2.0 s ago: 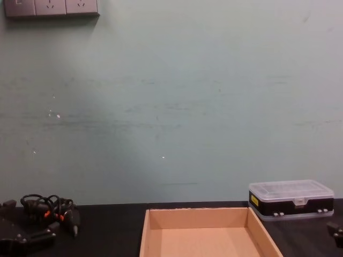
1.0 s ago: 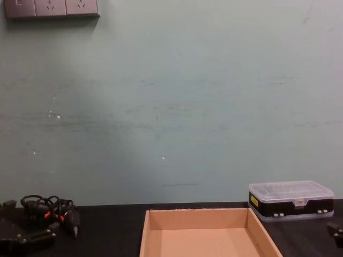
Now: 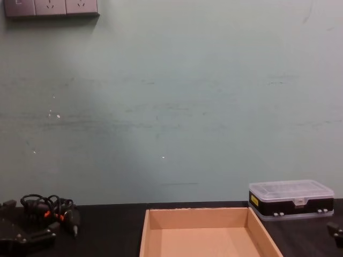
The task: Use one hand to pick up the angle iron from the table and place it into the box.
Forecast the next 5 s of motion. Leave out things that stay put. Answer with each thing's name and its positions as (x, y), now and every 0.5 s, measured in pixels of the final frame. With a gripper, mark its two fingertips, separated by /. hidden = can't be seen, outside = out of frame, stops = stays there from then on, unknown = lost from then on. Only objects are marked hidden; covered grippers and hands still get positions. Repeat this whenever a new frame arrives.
robot's right gripper: (331, 228)/outside (337, 223)/outside (341, 216)/outside outside outside outside outside outside outside outside outside

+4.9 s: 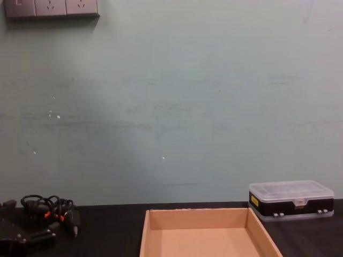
silver angle iron: hidden (295, 229) (250, 207) (243, 222) (235, 236) (235, 243) (238, 251) stops
robot's right gripper: outside (285, 239)/(294, 223) (235, 209)/(246, 197) (220, 222)/(232, 211) (219, 238)/(231, 227) (223, 246)/(234, 235) (224, 249)/(238, 236) (221, 243)/(247, 221) (225, 222)/(252, 199) (239, 219)/(262, 188) outside/(253, 247)

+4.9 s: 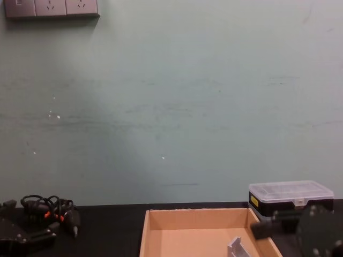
silver angle iron: hidden hidden hidden hidden hidden hidden hidden hidden (222, 246) (209, 227) (189, 223)
robot's right gripper: outside/(255, 232) outside outside outside outside outside outside outside outside (195, 212)/(205, 197) (169, 219)/(181, 207)

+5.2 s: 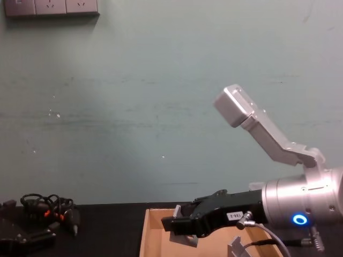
silver angle iron: (182, 229) (181, 243) hidden (178, 255) stops
robot's right gripper: (166, 224)/(178, 213) (165, 241)/(177, 229) (165, 248)/(179, 234) (162, 246)/(187, 220) (181, 222)/(208, 198) (204, 211)/(231, 185) (215, 229)/(239, 196) outside outside outside outside

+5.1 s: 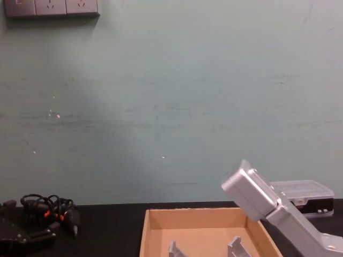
silver angle iron: hidden hidden hidden hidden hidden hidden (197, 225) (223, 194) (212, 203) (203, 213) (202, 224)
robot's right gripper: outside outside outside outside outside outside (199, 212)/(213, 199) (214, 195)/(228, 186) (203, 205)/(216, 197) (192, 214)/(205, 206) (192, 226)/(205, 217)

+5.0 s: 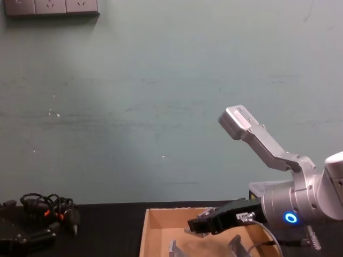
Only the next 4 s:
silver angle iron: (202, 224) (202, 232) (202, 241) stops
robot's right gripper: (192, 226)/(205, 217) (193, 234)/(206, 226) (189, 238)/(209, 224) (192, 220)/(220, 200) (215, 188)/(247, 169) (253, 184)/(289, 166) (274, 200)/(311, 181) stops

